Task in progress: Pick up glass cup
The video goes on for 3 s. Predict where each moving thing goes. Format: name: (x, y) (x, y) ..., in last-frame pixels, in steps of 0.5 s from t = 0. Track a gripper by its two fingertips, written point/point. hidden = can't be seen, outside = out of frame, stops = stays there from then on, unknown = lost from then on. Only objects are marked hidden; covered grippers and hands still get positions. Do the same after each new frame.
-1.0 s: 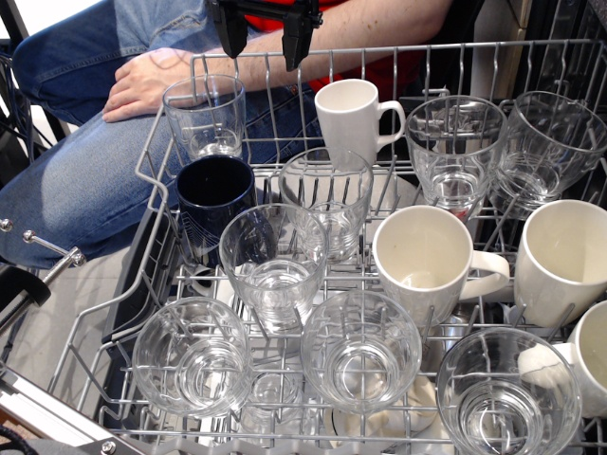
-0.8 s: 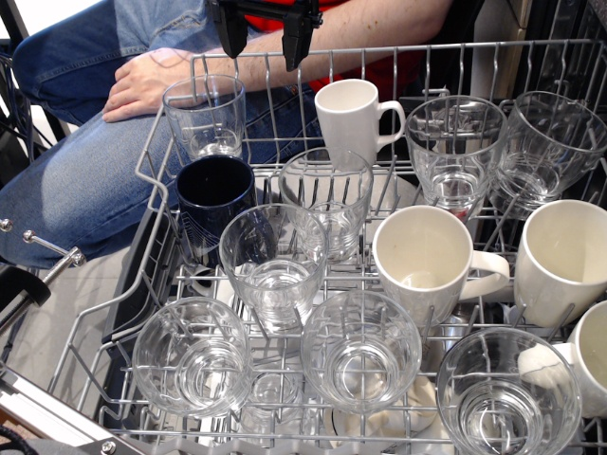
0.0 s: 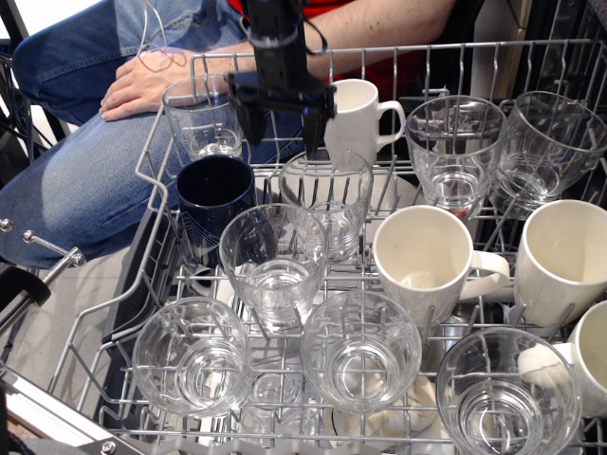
clear glass cup: (327, 202) (327, 202) (327, 202) (330, 205) (336, 210) (341, 176) (364, 129)
black robot gripper: (255, 145)/(311, 158) (260, 178)/(313, 188) (265, 198)/(318, 204) (272, 211)/(304, 213) (281, 212)/(298, 213) (285, 171)/(303, 170) (307, 120)/(325, 118)

